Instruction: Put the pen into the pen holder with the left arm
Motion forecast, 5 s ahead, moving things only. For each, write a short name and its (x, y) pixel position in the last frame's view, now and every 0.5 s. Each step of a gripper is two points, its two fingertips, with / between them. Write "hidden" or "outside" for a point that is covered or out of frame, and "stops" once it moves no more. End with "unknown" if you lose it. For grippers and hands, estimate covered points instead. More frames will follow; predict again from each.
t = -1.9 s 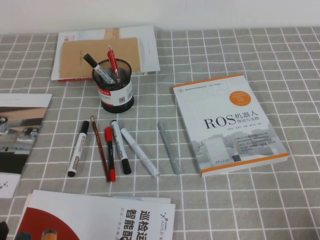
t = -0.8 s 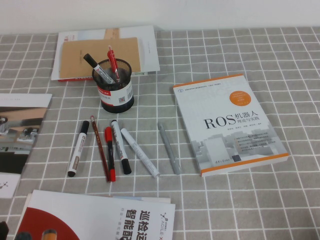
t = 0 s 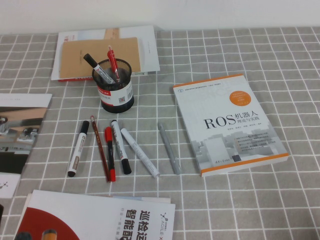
white marker with black cap: (78, 149) (78, 149) (78, 149) (78, 149) (78, 149) (78, 149) (78, 149) (78, 150) (74, 112) (75, 42) (105, 32)
robot's left gripper: outside outside (19, 166)/(19, 166) (55, 156)/(55, 156) (79, 150)/(79, 150) (75, 143)/(89, 146) (73, 151)/(88, 154) (78, 151)/(83, 152) (74, 120)/(80, 121) (75, 52)/(82, 53) (106, 38)/(111, 38)

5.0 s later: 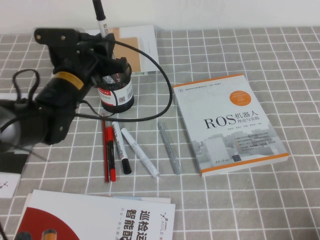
white marker with black cap: (105, 32) (109, 51) (110, 61) (112, 71) (113, 75) stops
robot's left gripper: (106, 38)/(111, 38) (110, 54)/(115, 55) (98, 52)/(115, 53) (54, 41)/(54, 41) outside outside outside outside stops

